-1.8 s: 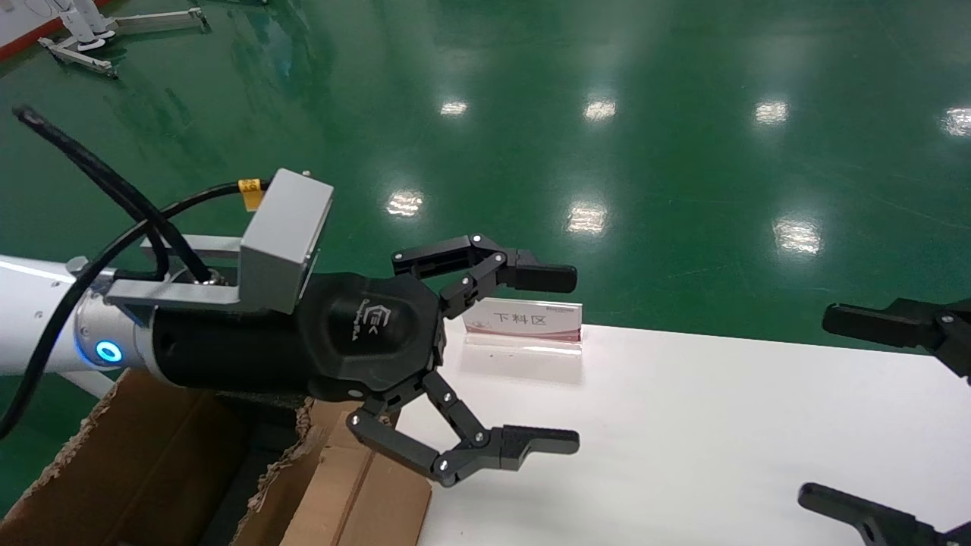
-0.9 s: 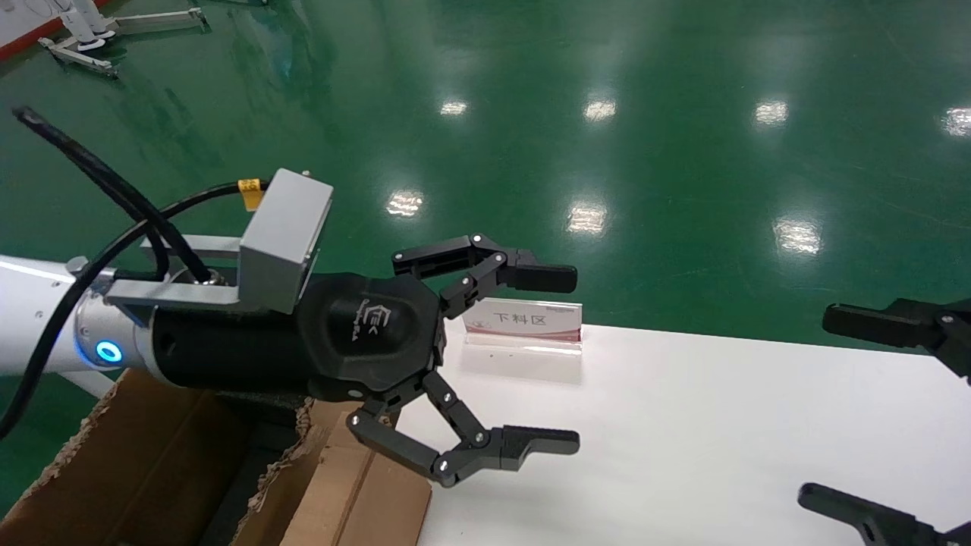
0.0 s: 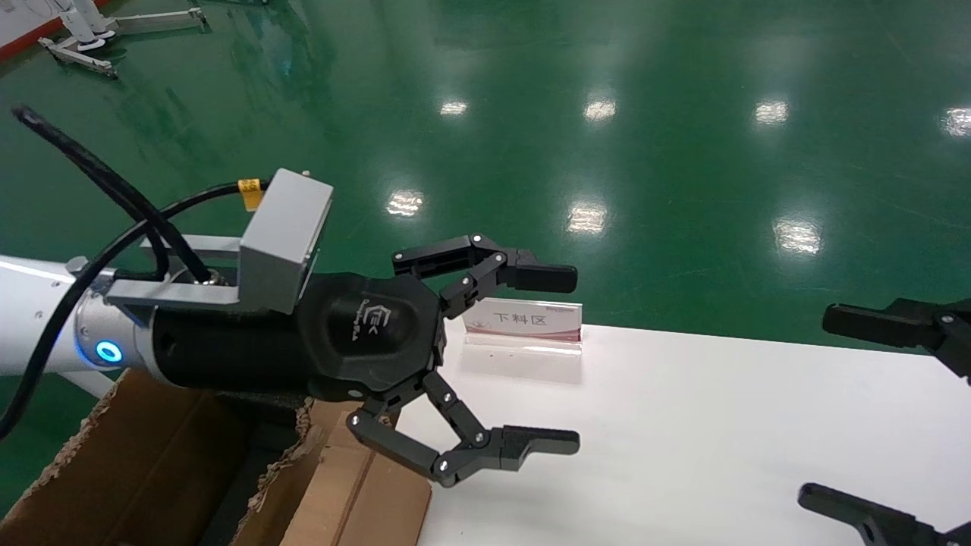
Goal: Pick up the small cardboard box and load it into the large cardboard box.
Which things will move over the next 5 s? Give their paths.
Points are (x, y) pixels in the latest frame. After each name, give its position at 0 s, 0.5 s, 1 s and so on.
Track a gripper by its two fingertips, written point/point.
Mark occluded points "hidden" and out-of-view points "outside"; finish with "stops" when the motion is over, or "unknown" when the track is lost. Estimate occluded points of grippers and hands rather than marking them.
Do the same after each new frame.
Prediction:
robot's left gripper: (569, 447)/(572, 308) (559, 442)/(562, 313) (507, 439)/(510, 340) (451, 407)/(448, 334) (428, 384)/(413, 318) (399, 422)/(371, 359) (379, 459)/(342, 400) (366, 495)/(326, 438) (367, 514)/(326, 458) (367, 518)/(326, 462) (366, 516)/(330, 467)

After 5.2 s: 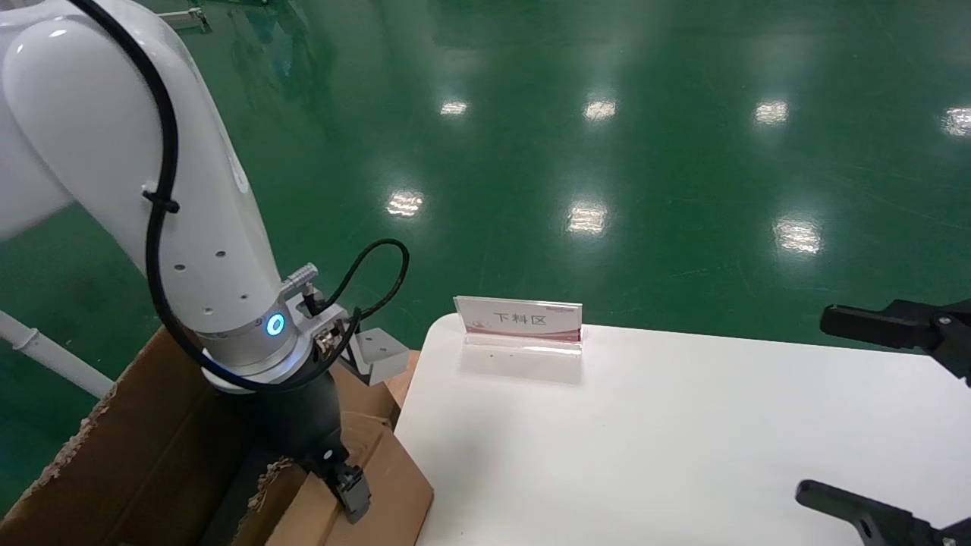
small cardboard box: (355, 511) (351, 508) (381, 379) (377, 240) (323, 204) (242, 238) (157, 284) (111, 343) (85, 409) (74, 451) (80, 465)
robot's left gripper: (363, 513)/(334, 473) (362, 486)/(348, 467) (382, 365)/(375, 356) (348, 230)/(341, 222) (295, 193)/(289, 184) (258, 205)/(252, 196) (183, 254)/(177, 245) (35, 370)/(29, 360) (20, 414)/(15, 405) (48, 414)/(42, 407) (64, 431)/(58, 424)
robot's right gripper: (809, 496)/(826, 315) (800, 483)/(817, 321) (781, 438)/(792, 346) (775, 401)/(778, 375) (775, 392)/(776, 384) (775, 394)/(777, 382) (776, 417)/(783, 362) (788, 459)/(802, 334) (805, 491)/(822, 317) stops

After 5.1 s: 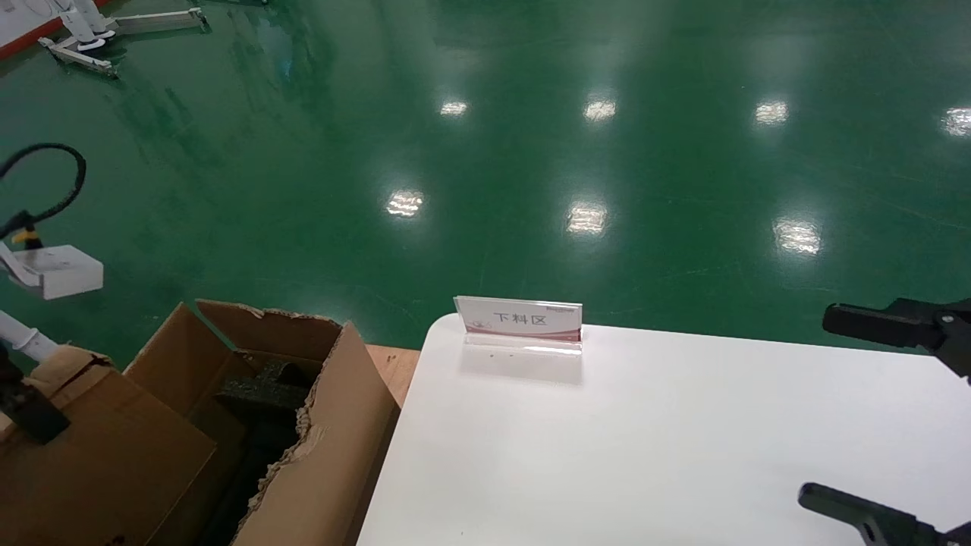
small cardboard box: (80, 467) (99, 464) (116, 456) (120, 451) (125, 450) (132, 453) (138, 454) (141, 455) (147, 458) (186, 476) (209, 487)
robot's left gripper: (67, 432)/(61, 426) (100, 429)/(94, 424) (119, 420)/(112, 415) (122, 413)/(114, 408) (129, 415)/(121, 410) (138, 421)/(131, 417) (148, 424)/(141, 421) (148, 427)/(143, 424) (150, 428)/(142, 424) (161, 428)/(140, 416) (211, 392)/(178, 365)

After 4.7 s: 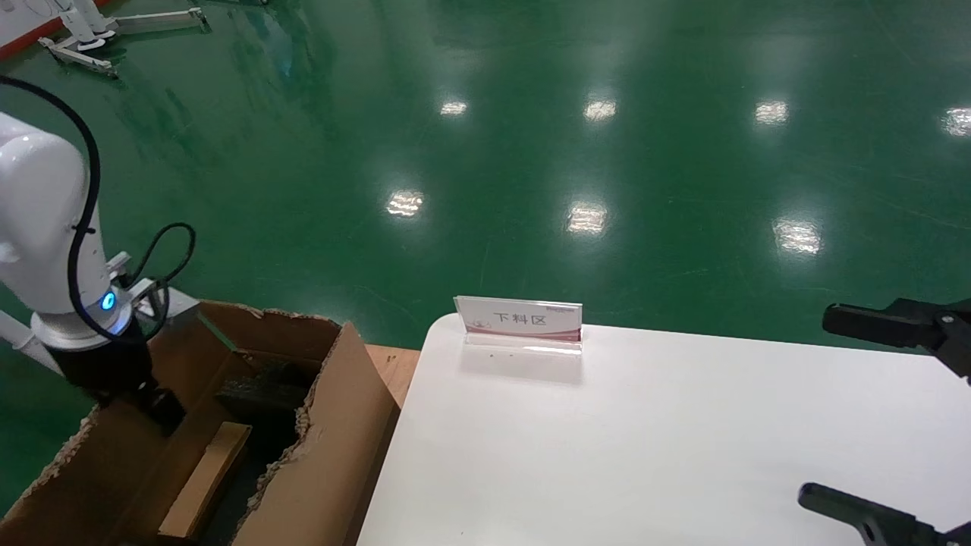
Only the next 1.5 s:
robot's left gripper: (176, 420)/(148, 403) (237, 364)/(203, 330) (288, 313)/(261, 268) (324, 323)/(301, 275)

